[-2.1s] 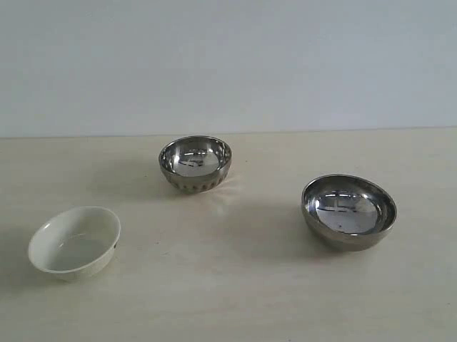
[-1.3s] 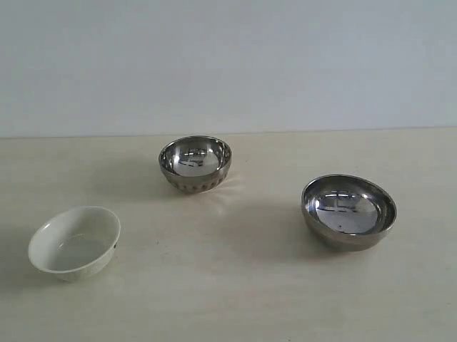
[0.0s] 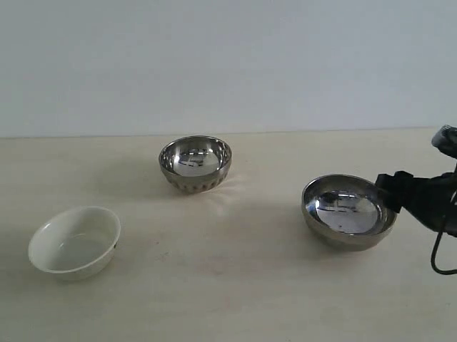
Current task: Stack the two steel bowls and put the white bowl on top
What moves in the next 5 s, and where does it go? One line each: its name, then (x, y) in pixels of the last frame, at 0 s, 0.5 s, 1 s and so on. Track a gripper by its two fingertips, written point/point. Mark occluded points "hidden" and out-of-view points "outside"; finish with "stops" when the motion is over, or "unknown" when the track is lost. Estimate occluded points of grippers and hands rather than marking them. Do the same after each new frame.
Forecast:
smooth steel bowl: (348, 212) (331, 208) (291, 208) (223, 212) (185, 218) (183, 233) (177, 239) stops
dimpled steel bowl: (195, 164) (195, 164) (195, 164) (195, 164) (195, 164) (195, 164) (195, 164) (195, 164) (195, 164) (191, 166) (178, 178)
robot's right gripper: (382, 196)/(425, 213) (368, 214)/(374, 216) (323, 194)/(325, 195) (251, 200)/(253, 200) (215, 217)/(217, 217) (219, 224)/(221, 224) (190, 211)/(213, 213) (211, 148)/(253, 154) (204, 160)/(238, 170) (209, 169)/(215, 171) (214, 103)/(219, 103)

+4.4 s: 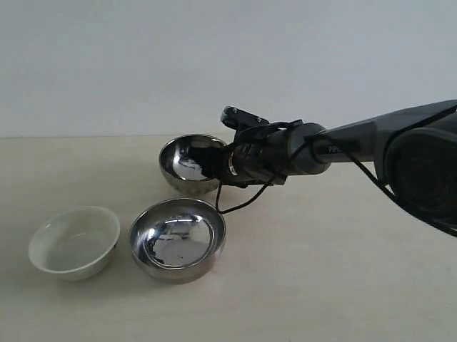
dimpled steel bowl: (194, 164) (180, 176) (166, 187) (175, 224) (176, 230) (173, 232) (171, 234) stops
robot's right gripper: (205, 168)/(224, 174) (203, 108)/(208, 109) (196, 176)/(202, 176) (202, 211)/(208, 210) (194, 210)/(213, 208) (188, 191)/(209, 189) (207, 192)/(207, 192) (209, 201)/(210, 201) (175, 182)/(175, 182) (60, 223)/(60, 223) (25, 279)/(65, 231)

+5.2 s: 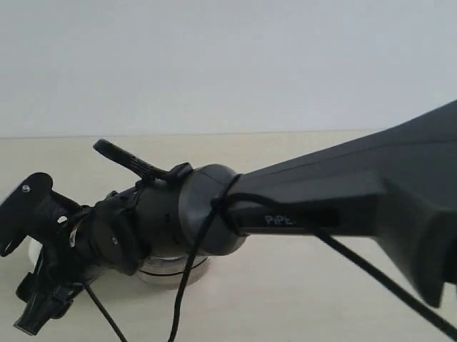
smooth steel bowl: (171, 244) (171, 244) (171, 244) (171, 244) (171, 244) (171, 244) (171, 244) (169, 244) (163, 244) (156, 247) (156, 247)
dimpled steel bowl: (170, 237) (170, 237) (170, 237) (170, 237) (170, 237) (170, 237) (170, 237) (168, 236) (161, 237) (155, 239) (155, 239)
white bowl: (74, 243) (74, 243) (74, 243) (82, 202) (97, 166) (127, 190) (157, 213) (169, 228) (162, 231) (155, 234) (155, 234)
robot's right gripper: (27, 293)/(63, 244) (21, 304)/(53, 258) (36, 285)/(39, 281) (8, 260)/(9, 259) (66, 176)/(66, 175) (104, 196)/(105, 195) (125, 237)/(126, 236) (128, 251)/(129, 250) (117, 253)/(129, 239) (102, 227)/(130, 200) (159, 185)/(159, 185)

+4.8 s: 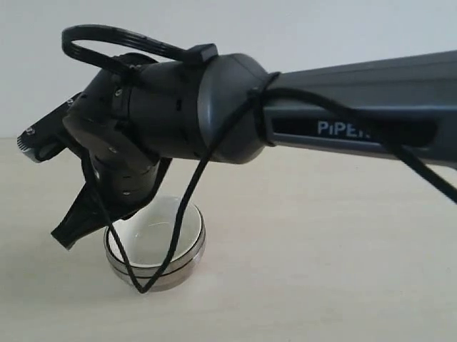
robot's right gripper: (120, 203)/(120, 203) (170, 191)/(170, 191) (164, 205)/(164, 205) (161, 168)/(161, 168) (197, 93)/(197, 93) (356, 61)/(356, 61) outside outside outside outside outside

